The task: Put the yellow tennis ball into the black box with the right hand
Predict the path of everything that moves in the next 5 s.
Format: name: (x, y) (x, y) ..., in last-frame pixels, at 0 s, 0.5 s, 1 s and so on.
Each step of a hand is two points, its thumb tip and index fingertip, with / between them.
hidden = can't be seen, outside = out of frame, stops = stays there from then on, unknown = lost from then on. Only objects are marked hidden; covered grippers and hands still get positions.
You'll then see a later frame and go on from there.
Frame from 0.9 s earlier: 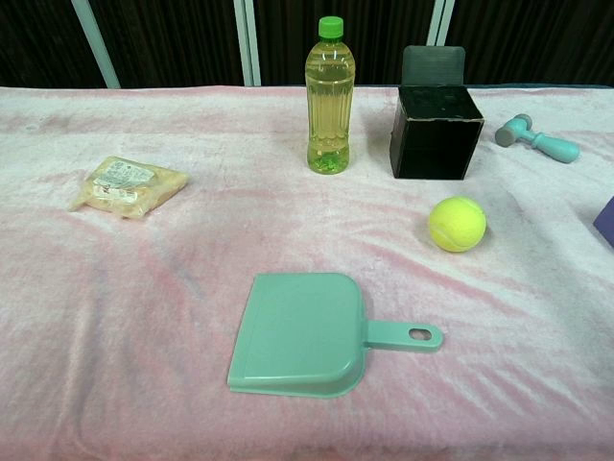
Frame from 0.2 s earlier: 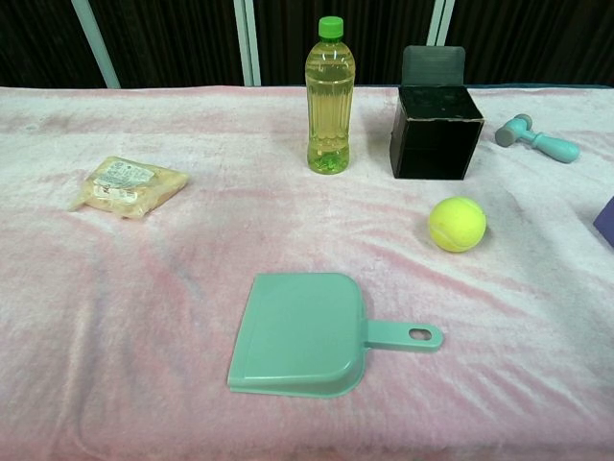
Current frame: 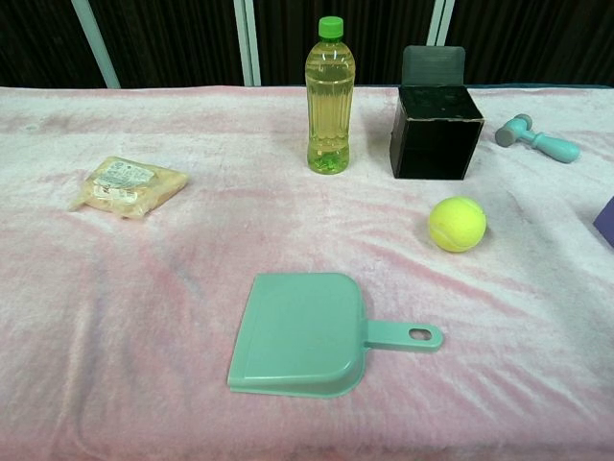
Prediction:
yellow tennis ball: (457, 224) (457, 224) (457, 224) (457, 224) (457, 224) (457, 224) (457, 224) (447, 211) (438, 195) (425, 172) (429, 162)
right robot hand: outside outside outside (607, 281)/(612, 290) (566, 274)/(604, 283) (499, 266)/(540, 275) (465, 259)/(501, 267) (446, 244)/(477, 251) (433, 225)/(461, 229) (417, 207)/(440, 210) (413, 192)/(432, 194)

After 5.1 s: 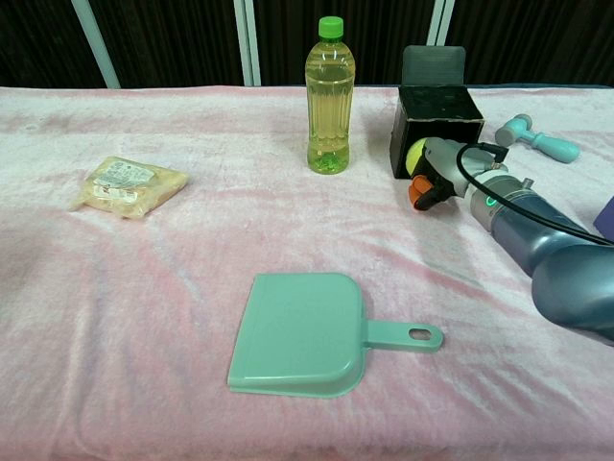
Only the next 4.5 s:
yellow tennis ball: (430, 160) (436, 154) (439, 150) stops
right robot hand: (412, 189)/(431, 190) (416, 180)/(434, 181) (418, 175)/(436, 174) (417, 175)/(435, 173) (415, 174)/(433, 173) (416, 176)/(435, 176) (420, 174)/(443, 174) (433, 172)/(464, 170) (601, 77)/(612, 73) outside

